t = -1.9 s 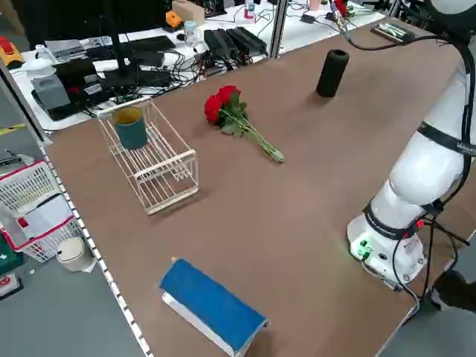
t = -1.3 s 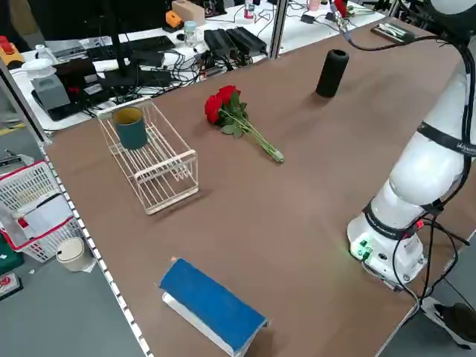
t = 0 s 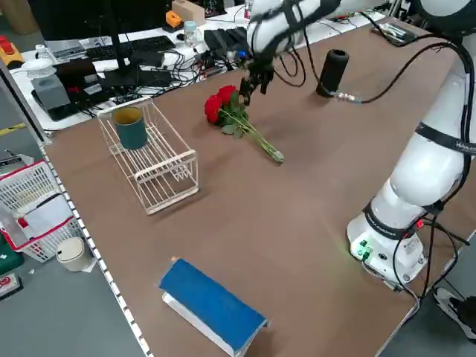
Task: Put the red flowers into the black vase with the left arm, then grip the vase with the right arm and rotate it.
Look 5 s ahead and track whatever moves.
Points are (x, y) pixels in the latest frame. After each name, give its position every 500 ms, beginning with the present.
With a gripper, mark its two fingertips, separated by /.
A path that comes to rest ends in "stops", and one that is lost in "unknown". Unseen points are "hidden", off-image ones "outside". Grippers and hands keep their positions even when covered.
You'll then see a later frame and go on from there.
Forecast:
red rose bouquet: (237, 119) (237, 119) (237, 119) (236, 118) (233, 115) (229, 111) (224, 89) (230, 47) (253, 16) (277, 3) (303, 2)
left gripper: (246, 105)/(263, 94) (246, 131)/(260, 120) (245, 137)/(257, 126) (244, 140)/(254, 130) (243, 134)/(251, 127) (242, 127)/(247, 123) (240, 104)/(243, 101) (244, 59)/(247, 57) (258, 23)/(262, 21) outside outside

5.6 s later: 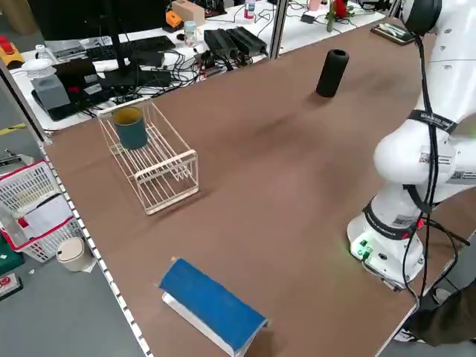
red rose bouquet: (335, 0) (341, 0) (348, 0) (350, 1) (351, 2) (351, 5) (351, 11) (350, 17) (349, 21) (349, 24) (348, 28)
left gripper: outside outside (347, 1)/(348, 0) (347, 4)/(349, 2) (348, 8)/(350, 4) (348, 13)/(350, 9) (347, 20)/(348, 16) (345, 27)/(347, 23) (344, 32)/(346, 28) (343, 36)/(345, 33) (342, 41)/(344, 37)

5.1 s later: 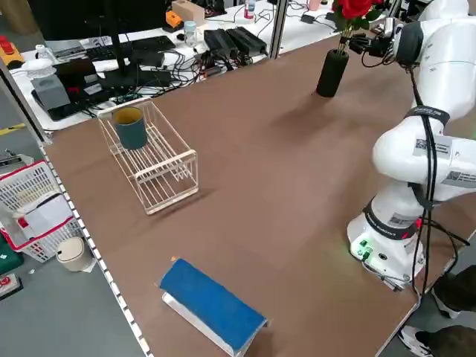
red rose bouquet: (348, 28) (348, 31) (348, 33) (349, 35) (349, 36) (350, 38) (349, 38) (349, 39) (347, 39) (344, 38) (341, 38)
left gripper: (342, 42)/(344, 38) (342, 45)/(343, 41) (341, 48)/(342, 44) (340, 50)/(342, 46) (340, 52)/(342, 48) (340, 54)/(341, 50) (340, 54)/(341, 50) (339, 55)/(341, 51) (340, 56)/(341, 50) (341, 57)/(345, 46) (346, 56)/(349, 43)

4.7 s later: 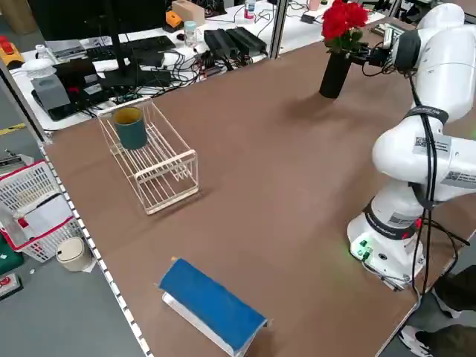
left gripper: (342, 58)/(346, 45) (348, 55)/(351, 42) (353, 52)/(356, 39) outside outside outside outside outside outside (269, 33)/(289, 28) (269, 29)/(289, 22)
right gripper: outside outside outside outside outside outside outside (357, 21)/(374, 30) (352, 29)/(369, 38) (345, 40)/(364, 49) (341, 46)/(359, 55)

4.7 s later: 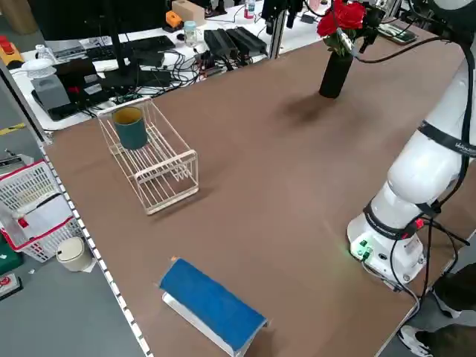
red rose bouquet: (340, 37) (340, 37) (341, 37) (343, 37) (346, 35) (349, 32) (356, 31) (363, 30) (372, 36) (371, 39) (370, 41)
black cylindrical vase: (336, 74) (336, 74) (337, 74) (338, 74) (337, 73) (337, 72) (342, 68) (347, 63) (350, 65) stops
left gripper: (269, 33)/(289, 28) (268, 26)/(289, 19) (270, 19)/(291, 13) (274, 14)/(295, 8) (274, 14)/(295, 8) (272, 15)/(293, 9) (269, 14)/(291, 8) (266, 13)/(288, 7) stops
right gripper: (343, 44)/(361, 53) (340, 48)/(358, 57) (338, 51)/(355, 59) (336, 52)/(353, 59) (337, 51)/(353, 60) (339, 50)/(354, 59) (343, 47)/(359, 56) (347, 44)/(363, 53) (349, 46)/(364, 55) stops

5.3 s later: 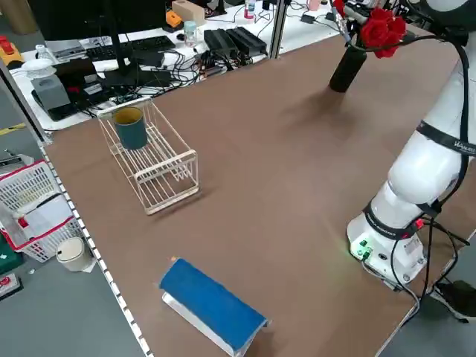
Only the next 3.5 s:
red rose bouquet: (370, 42) (368, 41) (366, 40) (364, 39) stops

